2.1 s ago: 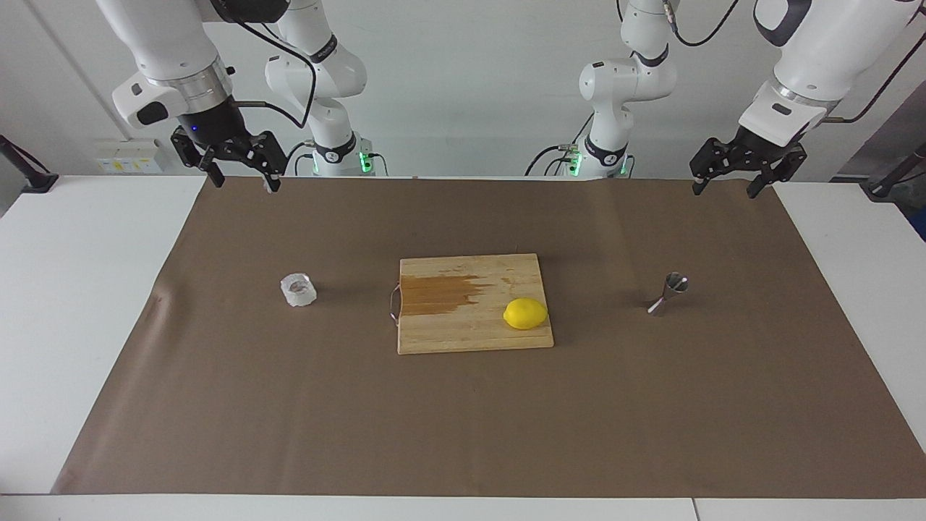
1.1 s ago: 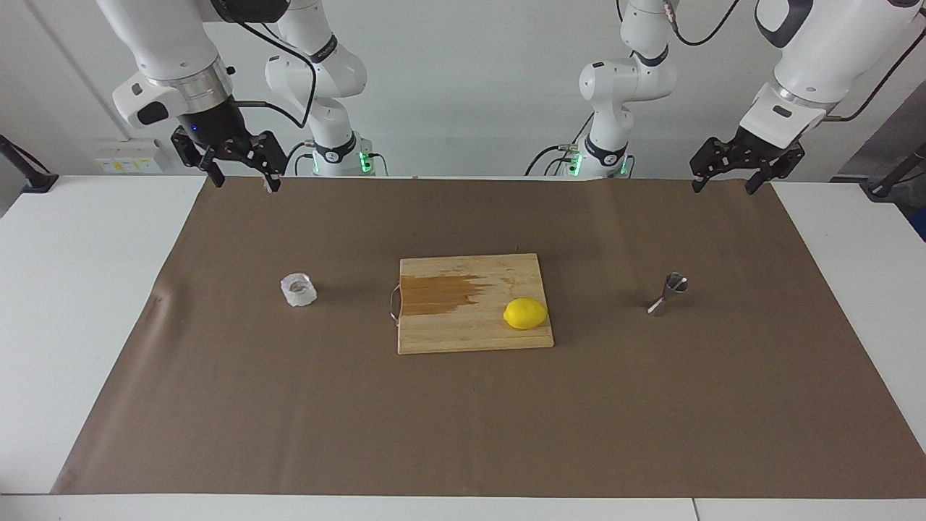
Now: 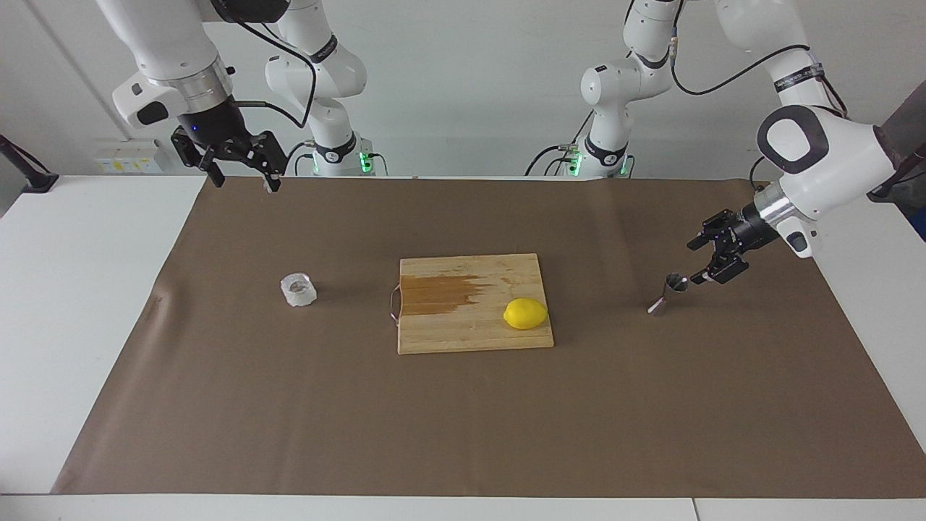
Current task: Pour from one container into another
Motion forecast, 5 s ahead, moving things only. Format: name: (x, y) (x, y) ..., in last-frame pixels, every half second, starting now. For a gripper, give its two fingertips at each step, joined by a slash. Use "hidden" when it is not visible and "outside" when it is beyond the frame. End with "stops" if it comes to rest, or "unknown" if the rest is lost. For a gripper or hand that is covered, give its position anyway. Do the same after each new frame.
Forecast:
metal jigger: (668, 294) (668, 294) (668, 294) (668, 294) (668, 294) (668, 294) (668, 294) (668, 294) (669, 294) (670, 297) (631, 292)
robot's left gripper: (697, 281)/(692, 250) (701, 291)/(674, 259) (703, 294)/(670, 265) (702, 297)/(668, 269) (696, 299)/(662, 271) (694, 300)/(664, 275) (689, 299)/(664, 278) (689, 298)/(666, 280) (686, 297)/(668, 283) (689, 298)/(670, 284) (654, 293)/(637, 275)

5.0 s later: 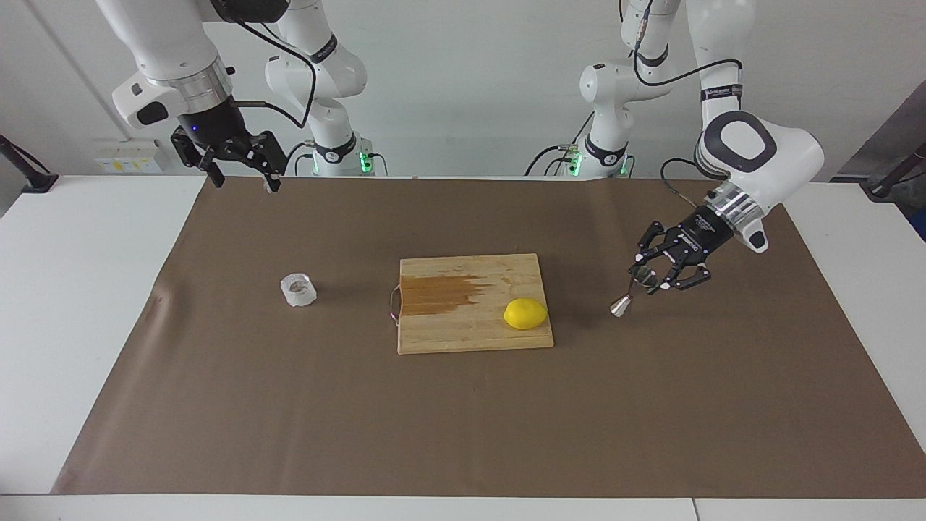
metal jigger: (631, 292) (567, 287) (490, 282) (446, 279) (432, 287) stops
robot's left gripper: (653, 293)/(636, 275) (580, 287)/(565, 268) (503, 282)/(487, 266) (452, 279)/(439, 263) (437, 288)/(425, 274) (444, 289)/(420, 262) (467, 282)/(444, 254) (522, 306)/(512, 282) (554, 318)/(573, 305) (595, 308)/(635, 303) (663, 278)/(708, 280)
robot's right gripper: (222, 183)/(274, 187) (222, 183)/(274, 187) (222, 183)/(274, 187) (222, 183)/(274, 187) (222, 183)/(274, 187) (222, 183)/(274, 187) (222, 183)/(274, 187) (224, 184)/(276, 188) (227, 192)/(280, 184) (244, 231)/(286, 205) (272, 268)/(288, 233)

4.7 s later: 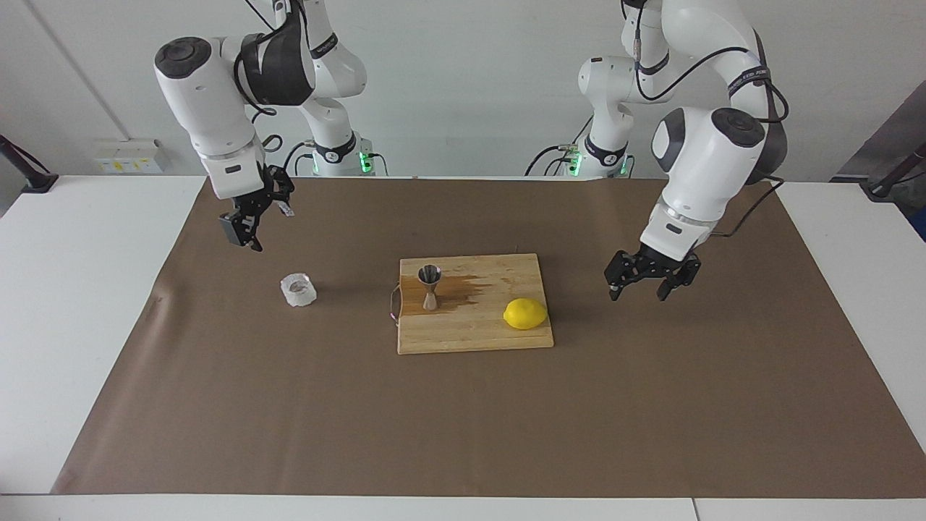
small clear glass: (298, 289) (298, 289) (299, 289) (299, 289) (300, 289) (303, 289) (323, 285) (354, 278) (371, 271) (389, 266) (397, 269)
robot's left gripper: (615, 297)/(659, 297) (695, 262)/(740, 265) (720, 229)/(767, 233) (711, 195)/(762, 201) (687, 196)/(738, 204) stops
robot's right gripper: (257, 247)/(287, 215) (278, 285)/(287, 249) (285, 300)/(289, 266) (294, 309)/(297, 276) (294, 311)/(298, 278) (304, 306)/(307, 289) (323, 302)/(328, 283) (353, 295)/(358, 276) (367, 288)/(372, 270) (387, 281)/(391, 263) (395, 285)/(396, 268)

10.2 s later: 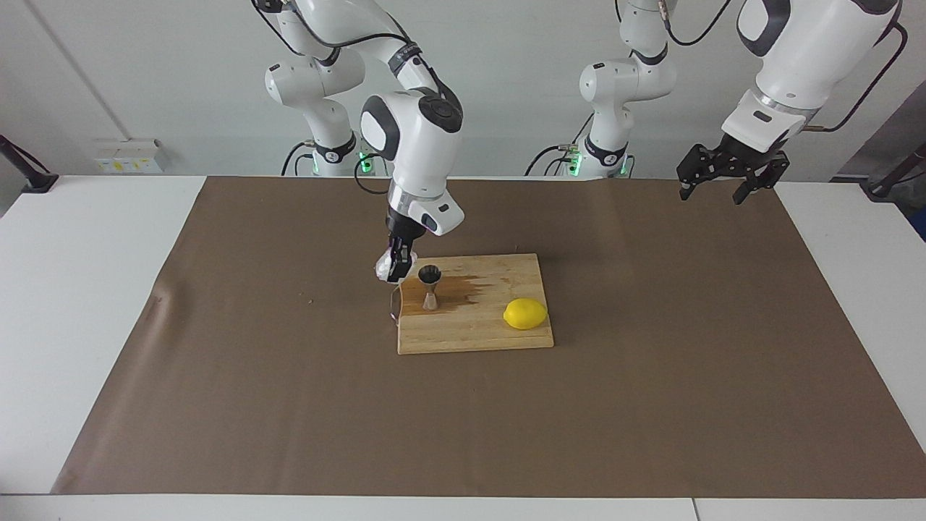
small clear glass: (394, 265) (374, 271) (347, 276) (327, 285) (315, 289) (310, 294) stops
robot's right gripper: (393, 281)/(392, 263) (370, 286)/(372, 268) (343, 292)/(346, 273) (321, 299)/(324, 280) (314, 305)/(316, 286) (313, 310)/(314, 290) (305, 313)/(311, 278) (284, 311)/(305, 275) (269, 303)/(302, 270) (247, 293)/(298, 272) (241, 252)/(292, 249)

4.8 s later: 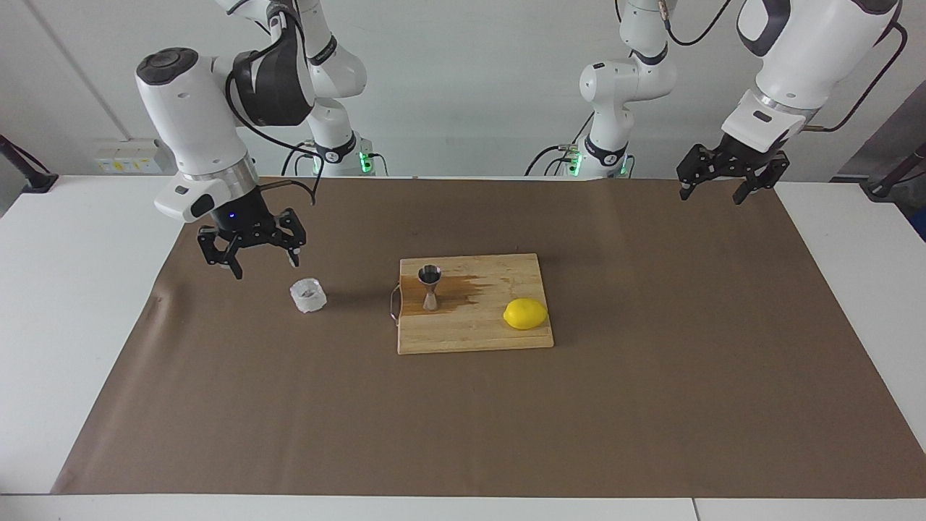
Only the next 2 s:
robot's right gripper: (242, 275)/(294, 264) (242, 223)/(291, 225) (234, 190)/(284, 194) stops

